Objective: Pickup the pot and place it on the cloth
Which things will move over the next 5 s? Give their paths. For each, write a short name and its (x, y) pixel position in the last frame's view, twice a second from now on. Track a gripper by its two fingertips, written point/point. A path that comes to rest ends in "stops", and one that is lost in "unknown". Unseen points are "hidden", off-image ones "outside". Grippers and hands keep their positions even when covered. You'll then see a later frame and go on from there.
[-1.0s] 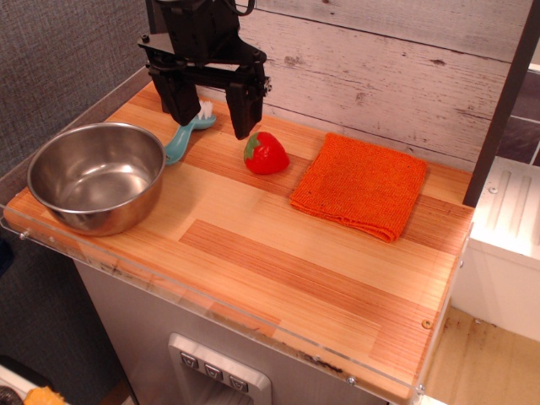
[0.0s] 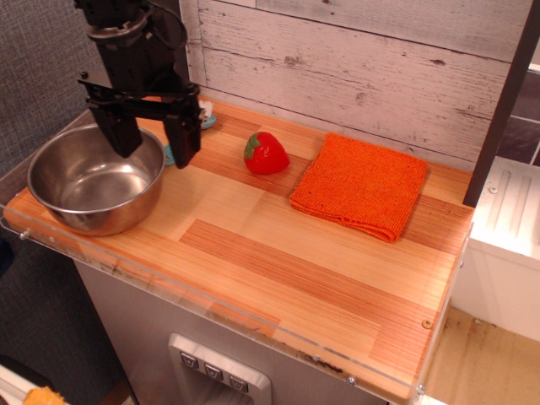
steel pot: (98, 178) (98, 178) (98, 178) (98, 178) (93, 182) (102, 175) (175, 151) (247, 127) (310, 116) (339, 124) (355, 141)
black robot gripper: (127, 155)/(183, 166) (121, 182)/(175, 201) (126, 201)/(177, 221) (128, 206)/(172, 227) (141, 213)/(154, 220) (149, 202)/(160, 209) (221, 176)/(233, 182) (293, 150)/(305, 156) (356, 142)/(368, 147) (383, 152)/(396, 158) (397, 170)/(408, 175)

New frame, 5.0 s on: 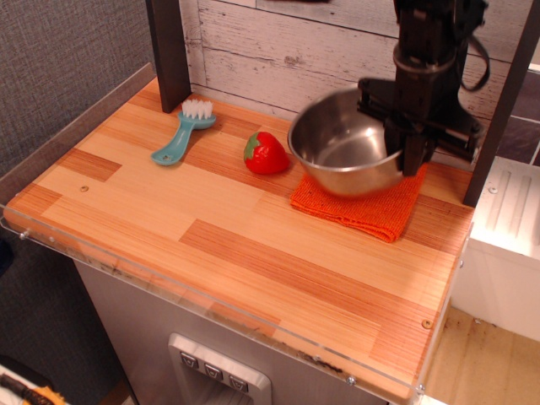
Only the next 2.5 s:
steel pot: (355, 141) (348, 154) (350, 157) stops
black robot gripper: (397, 170)/(408, 175) (384, 182)/(400, 190) (369, 161)/(406, 175) (331, 124)/(390, 138) (219, 100)/(278, 118) (215, 121)/(272, 138)

